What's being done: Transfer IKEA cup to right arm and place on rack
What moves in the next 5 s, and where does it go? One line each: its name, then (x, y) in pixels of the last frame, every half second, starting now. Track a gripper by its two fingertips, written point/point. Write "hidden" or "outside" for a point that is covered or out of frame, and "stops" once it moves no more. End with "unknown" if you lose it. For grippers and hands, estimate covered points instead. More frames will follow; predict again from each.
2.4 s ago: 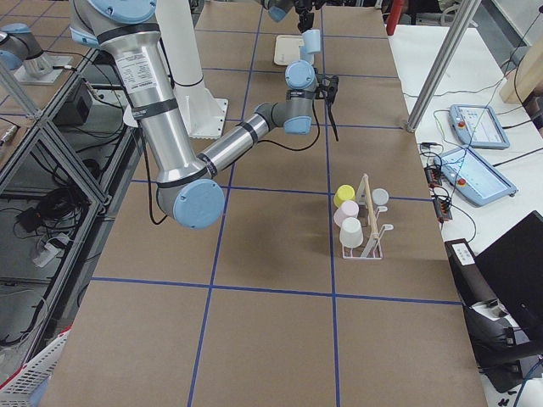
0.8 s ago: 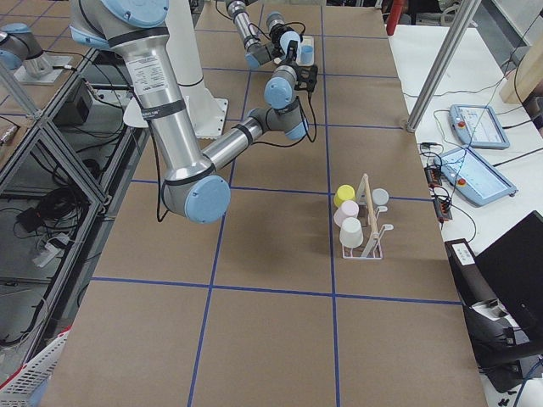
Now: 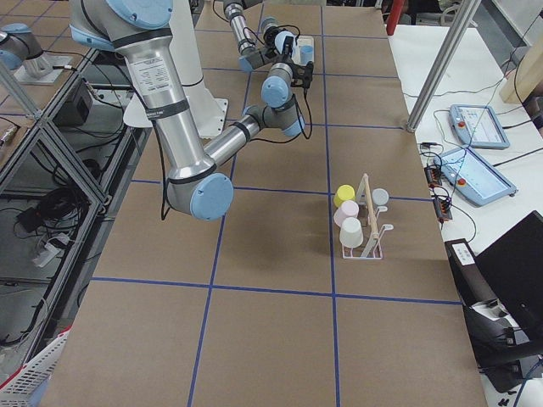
light blue cup: (284, 42) (282, 45) (288, 48) (296, 52) (311, 64) (339, 89) (358, 116) (371, 143) (383, 169) (386, 183) (388, 197)
robot's left gripper: (278, 52)/(279, 52) (277, 56)/(277, 55) (277, 57)/(279, 53) (282, 59)/(293, 42) (306, 56)/(317, 39) (325, 52)/(333, 42) (333, 45)/(337, 42) (333, 36)/(336, 39) (320, 32)/(322, 38) stops
robot's right gripper: (290, 41)/(287, 64) (289, 41)/(285, 63) (288, 42)/(285, 60) (290, 42)/(288, 60) (312, 55)/(312, 74) (339, 78)/(340, 96) (360, 102)/(362, 119) (373, 130)/(377, 146) (385, 155)/(391, 172) (395, 177)/(401, 194) (396, 188)/(402, 205)

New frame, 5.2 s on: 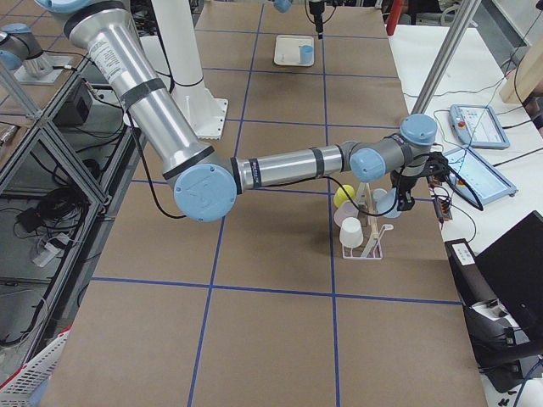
light blue cup: (389, 203) (386, 206) (383, 212) (379, 217) stops
light blue cup: (306, 54) (306, 54) (306, 54) (306, 54) (305, 54) (305, 54) (305, 49) (305, 44) (305, 42) (305, 39) (305, 37)
robot's left gripper: (317, 32)/(319, 39) (316, 33)/(319, 40) (312, 33)/(315, 40) (307, 37)/(309, 45) (303, 43)/(305, 51) (302, 51)/(302, 51) (299, 44)/(299, 44) (305, 42)/(305, 42) (308, 43)/(308, 42) (306, 40)/(306, 40) (300, 46)/(300, 45)
robot's right gripper: (395, 191)/(400, 208) (391, 196)/(396, 213) (389, 192)/(396, 215) (390, 189)/(397, 212) (390, 185)/(398, 208) (390, 185)/(397, 208) (391, 177)/(398, 200) (380, 155)/(383, 178) (354, 118)/(352, 141) (321, 86)/(317, 107) (316, 62)/(311, 86)

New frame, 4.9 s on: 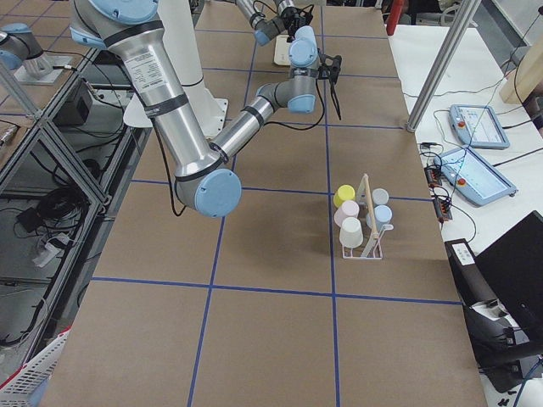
light blue cup: (305, 37) (301, 35) (297, 33) (293, 33) (288, 34) (284, 35) (282, 36) (282, 35) (281, 35) (293, 46) (317, 67)
robot's left gripper: (301, 46)/(301, 45) (298, 44)/(298, 43) (293, 43)/(294, 43) (288, 42)/(288, 41) (281, 45)/(281, 44) (278, 46)/(278, 45) (277, 47)/(277, 47) (276, 48)/(277, 47) (273, 53)/(283, 38) (277, 56)/(289, 37) (293, 54)/(302, 34)
robot's right gripper: (317, 64)/(312, 88) (312, 49)/(307, 74) (300, 38)/(296, 63) (293, 35)/(288, 59) (291, 32)/(286, 56) (290, 32)/(285, 56) (288, 32)/(283, 55) (288, 34)/(284, 52) (288, 34)/(284, 50) (289, 32)/(285, 49) (313, 48)/(310, 66)

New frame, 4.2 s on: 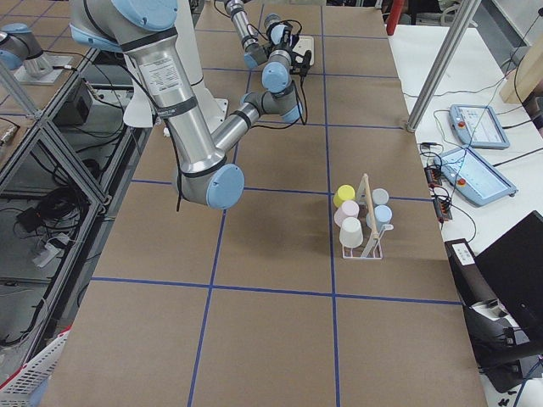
light blue cup: (281, 35) (304, 55) (328, 76) (351, 99) (370, 132) (390, 164) (393, 187) (394, 209) (392, 221) (394, 225) (391, 227)
robot's left gripper: (274, 55)/(286, 36) (284, 54)/(294, 34) (300, 60)/(307, 41) (322, 57)/(327, 46) (336, 45)/(337, 43) (345, 31)/(345, 37) (343, 26)/(343, 34) (336, 26)/(337, 35) stops
robot's right gripper: (288, 33)/(284, 50) (297, 36)/(294, 54) (326, 63)/(324, 81) (354, 88)/(353, 108) (379, 118)/(379, 137) (396, 154)/(399, 173) (406, 177)/(412, 194) (399, 202)/(406, 220) (402, 208)/(408, 226) (401, 212)/(407, 231) (398, 214)/(405, 232)

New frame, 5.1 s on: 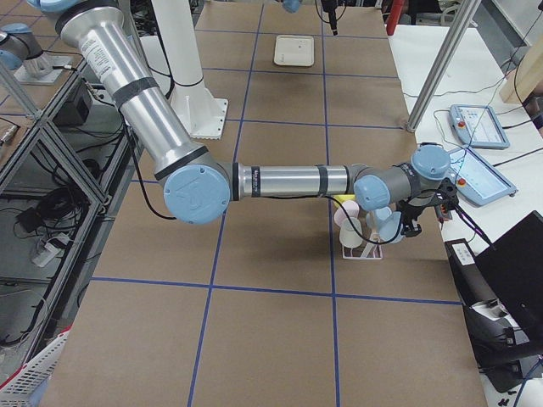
robot's left gripper: (334, 26)/(334, 35) (334, 27)/(334, 36) (334, 27)/(334, 36) (332, 27)/(332, 36) (331, 16)/(329, 26) (324, 2)/(322, 10) outside/(319, 5) outside/(317, 4) outside/(313, 3) outside/(311, 4) outside/(306, 5)
robot's right gripper: (398, 214)/(404, 232) (395, 214)/(402, 233) (393, 209)/(401, 234) (394, 202)/(403, 227) (381, 200)/(388, 225) (351, 207)/(355, 232) (337, 216)/(337, 243) (329, 220)/(329, 246) (326, 224)/(326, 251) (325, 219)/(326, 246) (311, 227)/(311, 253)

